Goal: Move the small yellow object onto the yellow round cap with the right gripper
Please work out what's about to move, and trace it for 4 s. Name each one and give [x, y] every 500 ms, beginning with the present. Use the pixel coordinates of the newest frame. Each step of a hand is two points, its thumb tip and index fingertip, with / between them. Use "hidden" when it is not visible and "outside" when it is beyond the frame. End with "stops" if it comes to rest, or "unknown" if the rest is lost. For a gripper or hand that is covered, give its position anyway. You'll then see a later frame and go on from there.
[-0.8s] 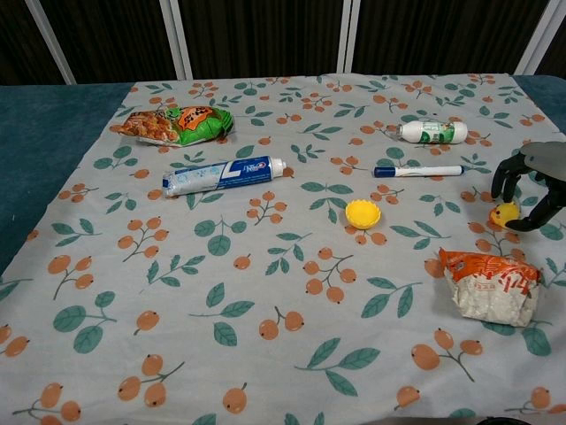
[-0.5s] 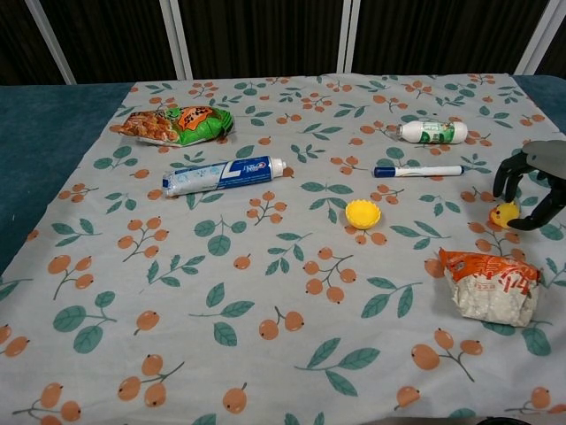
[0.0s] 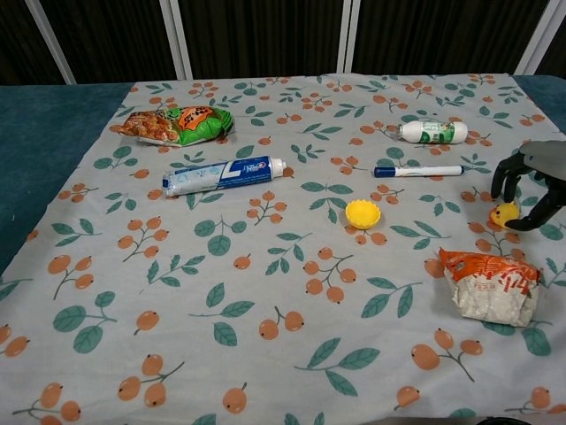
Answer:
small yellow rubber duck: [505, 215] [505, 215] [498, 203] [468, 189] [404, 191] [363, 211] stops
right robot hand: [507, 225]/[508, 200] [502, 228]/[505, 203] [493, 211]/[496, 191] [462, 195]/[464, 177] [397, 199]/[400, 180] [357, 220]/[360, 199] [360, 216]/[363, 197] [360, 221]/[343, 170] [453, 157]/[420, 89]

